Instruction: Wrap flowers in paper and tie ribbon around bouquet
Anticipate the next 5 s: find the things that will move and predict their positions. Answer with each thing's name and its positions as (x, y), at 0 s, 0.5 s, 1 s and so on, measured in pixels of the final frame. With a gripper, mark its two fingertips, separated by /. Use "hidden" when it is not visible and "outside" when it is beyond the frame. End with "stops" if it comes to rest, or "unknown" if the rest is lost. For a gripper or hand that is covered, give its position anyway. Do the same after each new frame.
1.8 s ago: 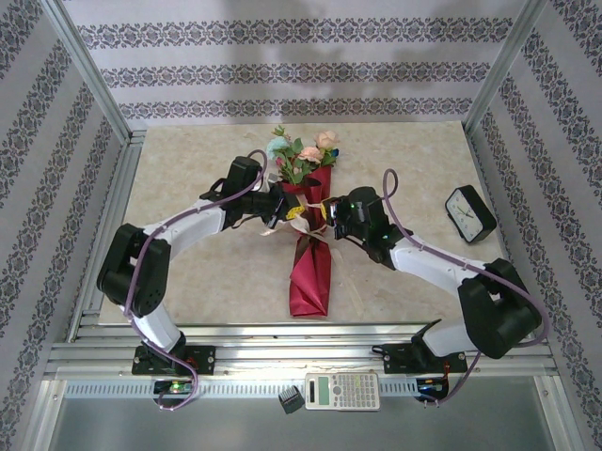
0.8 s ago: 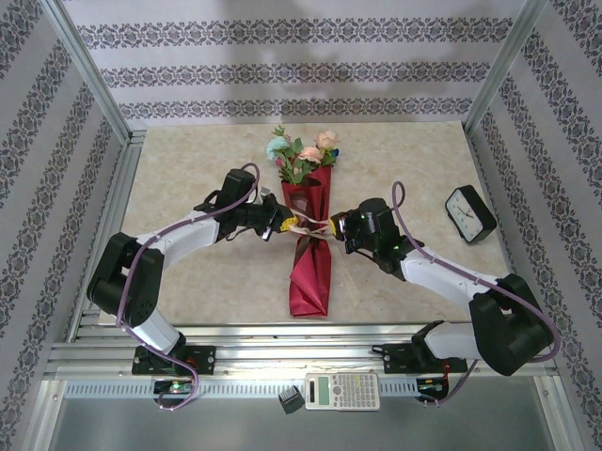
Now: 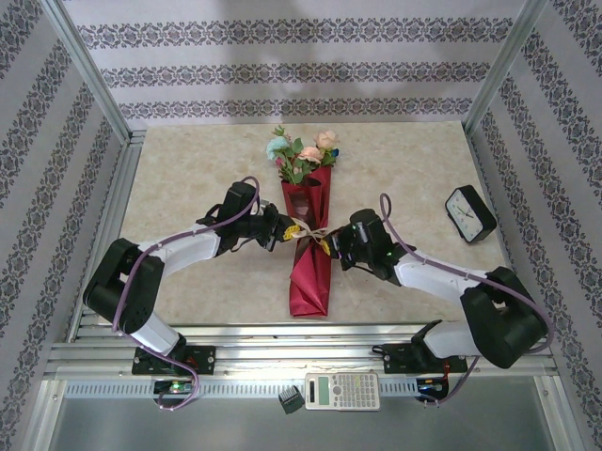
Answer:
robot's right gripper: (323, 242)/(323, 242) (321, 252)/(321, 253) (324, 246)/(325, 253) (332, 227)/(333, 237) (326, 230)/(327, 238) (322, 227)/(322, 234) (326, 228)/(326, 237) (331, 233)/(330, 241) (329, 230)/(329, 239) (321, 228)/(321, 238) (336, 227)/(336, 235)

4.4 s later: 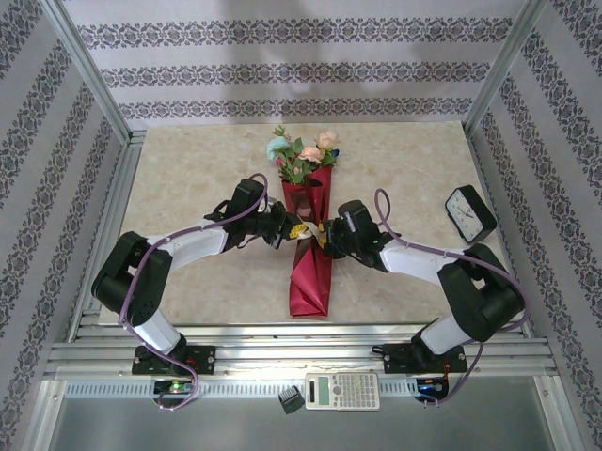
robot's left gripper: (304, 227)/(304, 227) (305, 225)/(305, 225) (305, 225)/(305, 225) (305, 225)/(305, 225) (305, 225)/(305, 225) (305, 225)/(305, 225) (305, 225)/(305, 225) (305, 225)/(305, 225) (296, 222)/(296, 222) (282, 225)/(282, 225) (272, 224)/(272, 224)
robot's right gripper: (321, 228)/(321, 238) (328, 228)/(328, 238) (335, 237)/(335, 237) (332, 236)/(334, 240) (329, 232)/(332, 239) (329, 236)/(332, 242) (329, 235)/(331, 243) (334, 228)/(334, 228) (351, 226)/(351, 226) (362, 232)/(362, 232) (361, 230)/(361, 230)

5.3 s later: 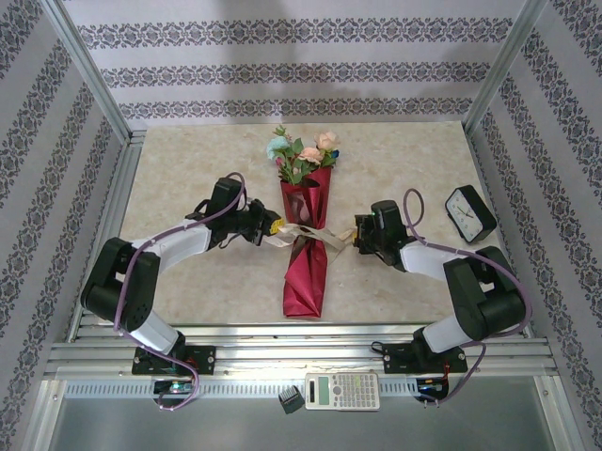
robot's left gripper: (282, 223)/(282, 223) (287, 219)/(287, 219) (289, 221)/(289, 221) (290, 222)/(290, 221) (290, 221)/(290, 221) (290, 221)/(290, 220) (290, 221)/(290, 221) (288, 223)/(288, 223) (279, 227)/(279, 227) (271, 229)/(271, 229) (266, 228)/(266, 228)
robot's right gripper: (355, 222)/(354, 232) (344, 228)/(345, 239) (331, 229)/(333, 242) (323, 234)/(325, 246) (317, 228)/(319, 240) (314, 230)/(315, 234) (327, 226)/(327, 226) (345, 227)/(345, 227) (353, 227)/(353, 227) (358, 225)/(358, 226) (357, 220)/(357, 220)

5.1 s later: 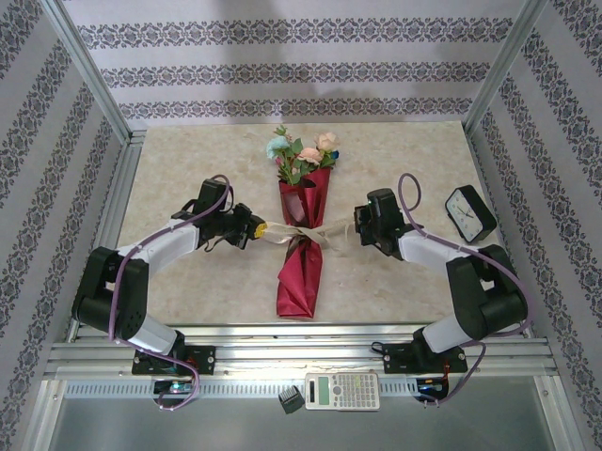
robot's left gripper: (265, 227)/(265, 227) (260, 225)/(260, 225) (254, 223)/(254, 223) (266, 219)/(266, 219) (271, 218)/(271, 217) (272, 217)/(272, 217) (272, 217)/(272, 217) (268, 217)/(268, 217) (255, 226)/(256, 226) (245, 235)/(245, 235) (244, 235)/(244, 235)
robot's right gripper: (356, 218)/(357, 218) (357, 214)/(357, 215) (357, 212)/(357, 212) (352, 213)/(353, 225) (328, 220)/(331, 231) (319, 215)/(321, 223) (315, 222)/(315, 222) (333, 216)/(333, 217) (346, 219)/(346, 219) (356, 219)/(356, 219) (367, 217)/(367, 218)

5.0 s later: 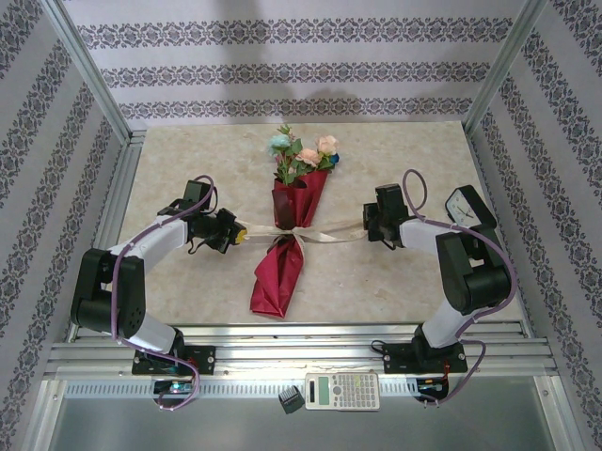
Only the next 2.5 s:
flower bouquet in red paper: (291, 223) (291, 221) (296, 221) (301, 222) (305, 219) (306, 218)
cream ribbon: (302, 233) (304, 231) (310, 229) (316, 228) stops
robot's left gripper: (244, 235)/(244, 235) (243, 235)/(243, 235) (243, 236)/(243, 235) (250, 238)/(251, 238) (249, 225)/(263, 203) (179, 221)/(207, 199)
robot's right gripper: (366, 217)/(366, 218) (375, 215)/(375, 215) (379, 215)/(379, 216) (383, 215)/(383, 215) (388, 178)/(392, 208) (413, 202)/(441, 222)

